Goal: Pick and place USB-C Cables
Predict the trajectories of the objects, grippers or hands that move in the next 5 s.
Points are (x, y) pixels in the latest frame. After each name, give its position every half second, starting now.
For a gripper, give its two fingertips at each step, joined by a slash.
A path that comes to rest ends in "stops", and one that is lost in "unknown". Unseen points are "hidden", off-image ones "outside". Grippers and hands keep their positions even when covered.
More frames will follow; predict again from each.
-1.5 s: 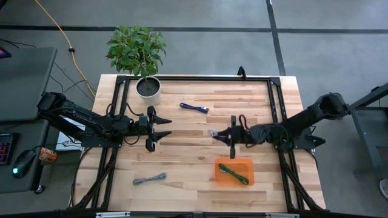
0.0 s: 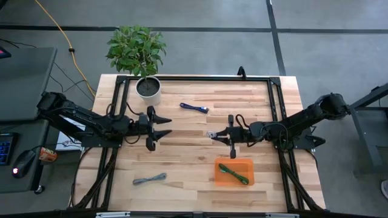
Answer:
white cable with red tie: (212, 135) (216, 157) hidden hidden hidden hidden (235, 173) stops
robot's right gripper: (211, 137)/(211, 137) (218, 160)/(218, 159) (228, 168)/(228, 167) (230, 172)/(230, 171) (231, 175)/(232, 172) (230, 175)/(231, 171) (234, 175)/(235, 166) (240, 160)/(242, 151) (220, 140)/(220, 131) (218, 135)/(218, 126) (218, 135)/(218, 126)

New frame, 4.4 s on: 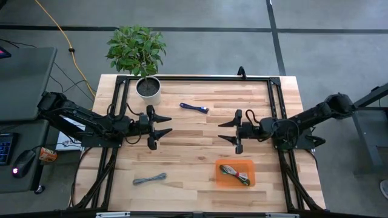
blue bundled cable: (194, 108) (194, 108) (194, 108) (194, 108) (194, 108) (194, 108) (194, 105) (203, 106) (190, 117) (182, 124) (185, 126)
robot's left gripper: (172, 120)/(173, 129) (172, 119)/(173, 128) (188, 116)/(191, 123) (192, 105)/(194, 112) (188, 102)/(189, 109) (186, 105)/(187, 111) (184, 105)/(184, 105) (197, 108)/(197, 108) (186, 123)/(186, 123) (181, 128)/(181, 128) (182, 131)/(182, 131)

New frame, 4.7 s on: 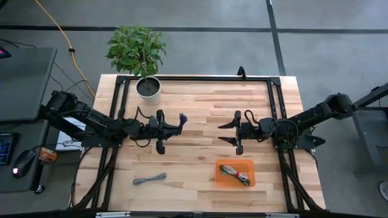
blue bundled cable: (181, 124) (187, 127) (198, 130) (205, 133) (207, 134) (207, 135) (224, 136) (238, 134) stops
robot's left gripper: (181, 129)/(181, 129) (186, 133)/(186, 133) (201, 137)/(201, 137) (202, 139)/(202, 139) (205, 140)/(205, 140) (205, 138)/(205, 141) (190, 131)/(190, 141) (177, 126)/(178, 136) stops
robot's right gripper: (218, 137)/(218, 128) (217, 136)/(217, 127) (204, 142)/(204, 129) (199, 143)/(200, 129) (199, 139)/(199, 131) (200, 136)/(200, 135) (216, 137)/(216, 136) (232, 134)/(232, 134) stops

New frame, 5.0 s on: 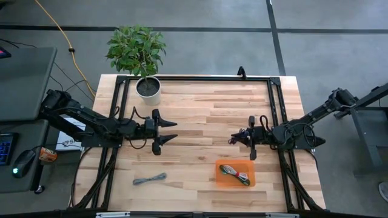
blue bundled cable: (238, 136) (233, 149) (233, 162) (233, 170) hidden hidden (233, 177) stops
robot's right gripper: (231, 137)/(231, 137) (226, 152)/(226, 152) (233, 170)/(233, 170) (235, 173)/(236, 173) (234, 174)/(234, 173) (234, 175)/(234, 173) (236, 180)/(237, 171) (243, 162)/(245, 152) (224, 147)/(225, 138) (224, 140)/(225, 129) (223, 142)/(224, 131)

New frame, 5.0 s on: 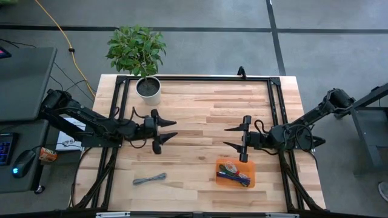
gray bundled cable: (150, 179) (150, 179) (150, 179) (150, 179) (150, 179) hidden (162, 171) (180, 157) (193, 144) (197, 144) (199, 146)
robot's left gripper: (176, 124)/(178, 133) (177, 150)/(173, 161) (161, 170)/(160, 181) (152, 175)/(152, 184) (150, 176)/(151, 185) (151, 177)/(151, 183) (152, 178)/(152, 179) (179, 152)/(179, 152) (196, 144)/(196, 144) (198, 145)/(198, 145) (202, 146)/(202, 146)
robot's right gripper: (223, 142)/(224, 131) (223, 143)/(224, 132) (223, 143)/(224, 132) (223, 143)/(223, 132) (223, 143)/(223, 132) (223, 143)/(223, 132) (223, 143)/(223, 132) (223, 146)/(223, 135) (224, 150)/(223, 139) (219, 145)/(220, 135) (206, 149)/(205, 139)

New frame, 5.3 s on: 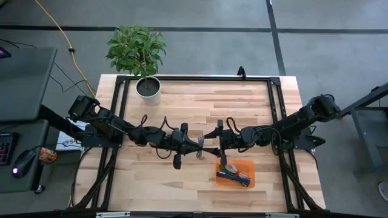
gray bundled cable: (200, 147) (200, 147) (200, 146) (206, 146) (221, 144) (230, 144) (231, 153) hidden hidden hidden hidden
robot's left gripper: (202, 148)/(202, 148) (202, 147)/(202, 147) (203, 147)/(202, 148) (200, 144)/(200, 149) (187, 128)/(189, 135) stops
robot's right gripper: (201, 148)/(201, 138) (196, 150)/(195, 140) (195, 146)/(195, 145) (200, 146)/(200, 145) (215, 144)/(215, 144) (229, 138)/(229, 138) (224, 153)/(224, 153) (232, 163)/(232, 163) (231, 169)/(231, 168) stops

